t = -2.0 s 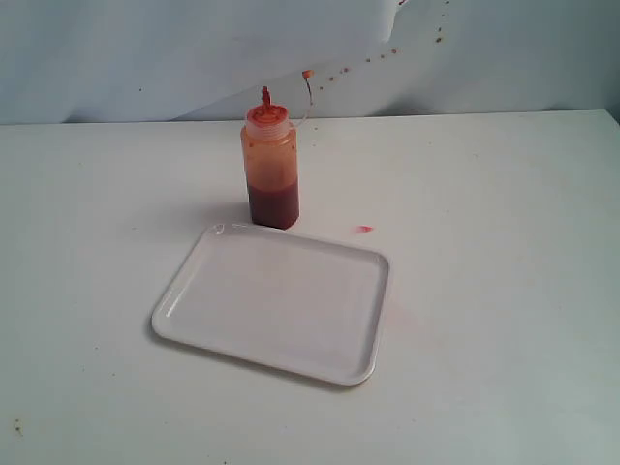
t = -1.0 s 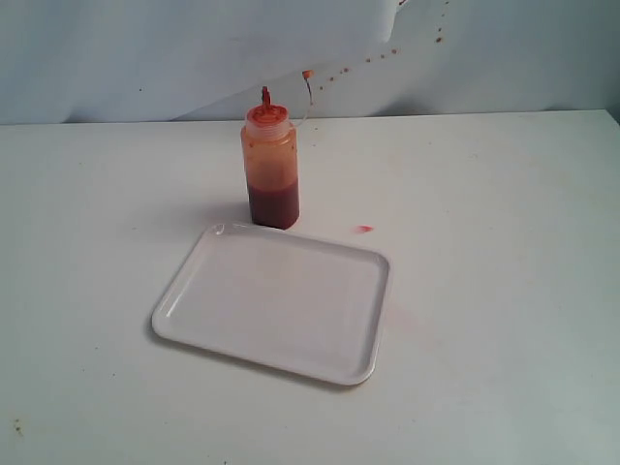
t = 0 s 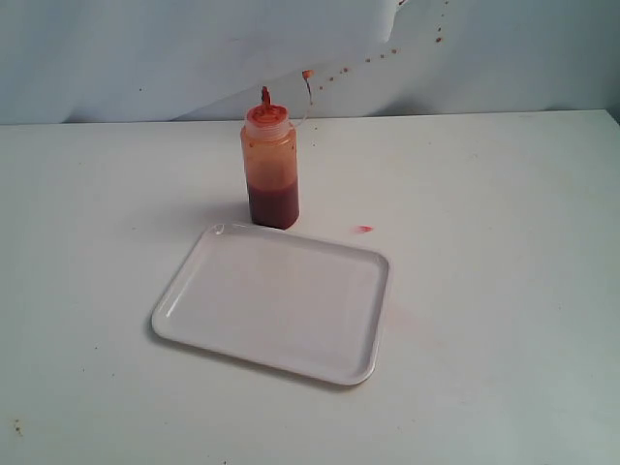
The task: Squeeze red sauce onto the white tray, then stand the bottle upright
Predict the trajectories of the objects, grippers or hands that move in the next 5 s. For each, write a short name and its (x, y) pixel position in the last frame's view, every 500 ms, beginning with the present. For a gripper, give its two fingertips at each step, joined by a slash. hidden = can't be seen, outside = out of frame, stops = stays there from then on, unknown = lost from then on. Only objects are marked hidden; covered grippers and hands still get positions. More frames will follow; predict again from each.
robot's left gripper: outside outside outside outside (104, 127)/(104, 127) (181, 162)/(181, 162) (235, 212)/(235, 212) (233, 211)/(238, 217) (210, 186)/(254, 225) (219, 175)/(261, 207) (239, 169)/(278, 203)

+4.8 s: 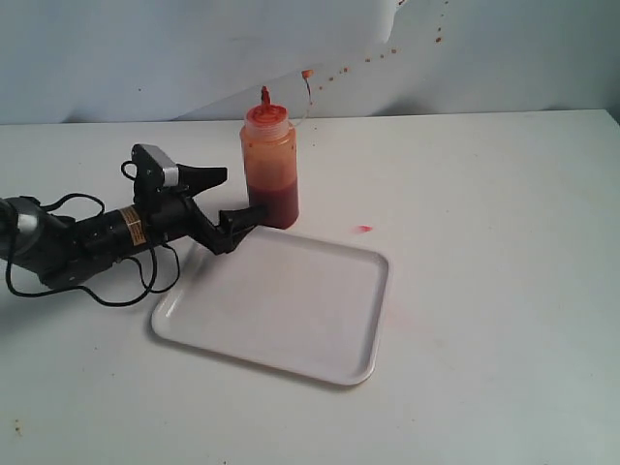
red sauce squeeze bottle: (270, 169) (270, 167) (268, 165) (264, 161) (263, 161) (226, 149) (169, 143) (146, 189) (178, 217) (194, 200) (186, 173)
robot's left gripper: (231, 175)/(269, 210) (258, 173)/(296, 209) (257, 173)/(297, 202) (264, 176)/(302, 205) (272, 182)/(298, 202) (255, 150)/(275, 176) (195, 182)/(220, 211) (154, 203)/(187, 245) (171, 214)/(195, 268) (167, 167)/(191, 224) (145, 123)/(172, 180)

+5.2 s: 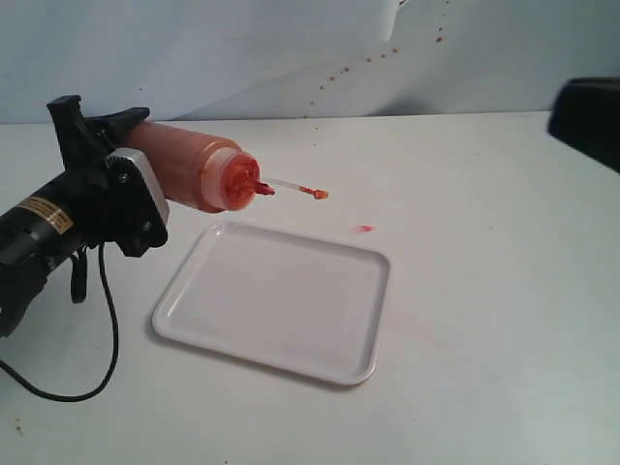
red sauce squeeze bottle: (184, 166) (188, 172) (187, 171) (188, 173) (193, 181) (193, 178) (193, 174) (192, 170) (192, 170) (196, 183) (201, 187)
robot's left gripper: (146, 112)/(171, 169) (150, 113)/(170, 170) (150, 110)/(166, 167) (151, 112)/(166, 169) (159, 116)/(171, 173) (160, 118)/(171, 175) (162, 115)/(169, 170) (157, 96)/(167, 152) (155, 96)/(165, 151) (163, 107)/(169, 161) (175, 110)/(179, 164)
robot's right gripper: (549, 104)/(549, 104) (408, 69)/(408, 69) (321, 108)/(321, 108) (317, 109)/(323, 105) (268, 137)/(315, 101) (228, 152)/(289, 123) (247, 152)/(310, 121) (247, 158)/(309, 128) (218, 142)/(274, 114) (214, 167)/(263, 132) (212, 188)/(253, 147)

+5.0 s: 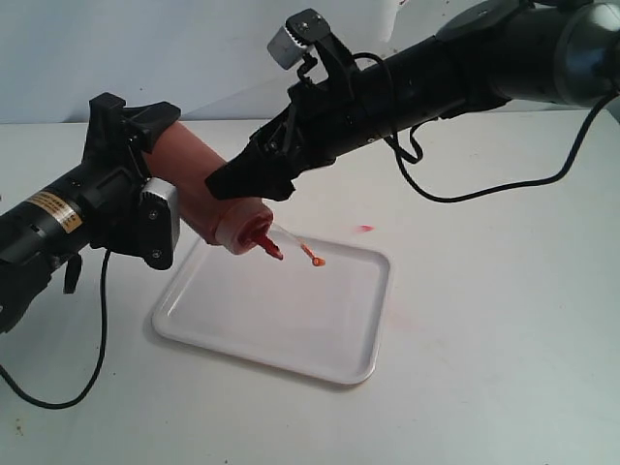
red sauce squeeze bottle: (201, 187) (210, 181) (214, 179) (211, 184) (214, 183) (218, 174) (234, 174) (228, 175) (224, 179) (224, 185) (224, 177)
robot's left gripper: (175, 110)/(179, 164) (177, 112)/(181, 166) (179, 117)/(180, 171) (178, 124)/(174, 177) (178, 125)/(174, 177) (177, 105)/(173, 156) (201, 102)/(190, 150) (192, 106)/(179, 153) (189, 105)/(176, 153) (191, 116)/(177, 163) (189, 108)/(176, 155)
robot's right gripper: (212, 188)/(253, 147) (209, 211)/(254, 158) (219, 231)/(262, 181) (223, 214)/(262, 157) (212, 202)/(253, 147) (212, 177)/(256, 117) (284, 98)/(335, 53) (280, 147)/(318, 99) (248, 177)/(280, 117) (220, 201)/(254, 138) (209, 210)/(247, 147)

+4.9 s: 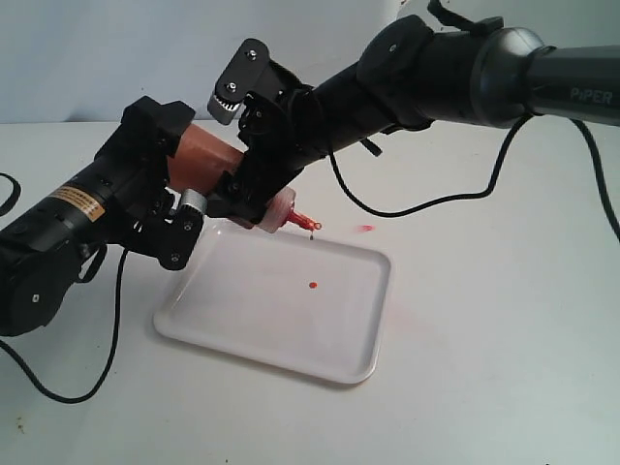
red sauce squeeze bottle: (224, 178) (224, 172) (224, 173) (225, 173) (226, 173) (226, 172) (227, 172) (227, 172) (227, 172) (215, 163) (202, 170)
robot's left gripper: (189, 110)/(176, 157) (190, 106)/(177, 153) (190, 106)/(177, 153) (190, 106)/(177, 153) (190, 105)/(177, 152) (191, 106)/(178, 152) (191, 107)/(178, 154) (192, 107)/(178, 154) (192, 107)/(178, 154) (166, 102)/(165, 156) (147, 124)/(161, 179)
robot's right gripper: (207, 206)/(245, 142) (213, 203)/(239, 162) (213, 202)/(239, 161) (203, 205)/(247, 150) (202, 202)/(247, 147) (212, 199)/(242, 158) (211, 200)/(243, 161) (204, 206)/(252, 153) (213, 167)/(262, 106) (311, 89)/(364, 59) (365, 95)/(390, 85)

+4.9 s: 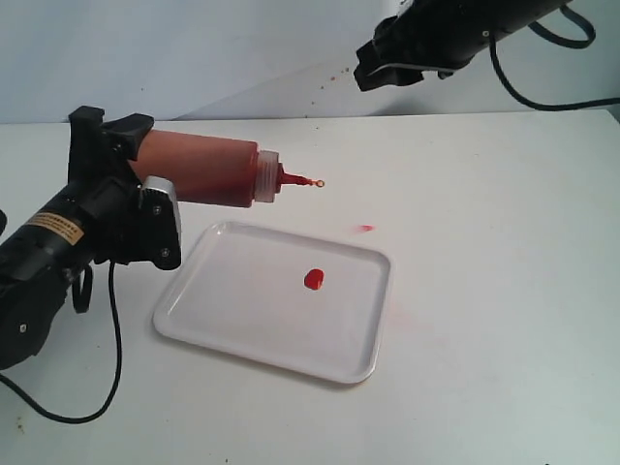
red sauce squeeze bottle: (201, 170) (204, 171) (213, 171) (217, 165) (221, 159) (223, 153) (216, 147) (227, 148) (244, 151) (271, 156) (284, 158)
robot's left gripper: (149, 119)/(161, 174) (152, 123)/(169, 178) (163, 123)/(181, 179) (169, 125)/(191, 181) (177, 122)/(204, 179) (161, 118)/(198, 174) (167, 144)/(214, 191) (197, 155)/(244, 193) (240, 171)/(279, 209) (265, 173)/(300, 213) (274, 177)/(307, 222)
robot's right gripper: (359, 82)/(390, 70) (402, 144)/(405, 143) (484, 167)/(484, 166) (498, 207)/(498, 207) (494, 208)/(494, 208) (494, 208)/(494, 208) (494, 204)/(494, 204) (494, 203)/(494, 203) (454, 195)/(454, 195) (404, 185)/(404, 185) (391, 189)/(417, 171)

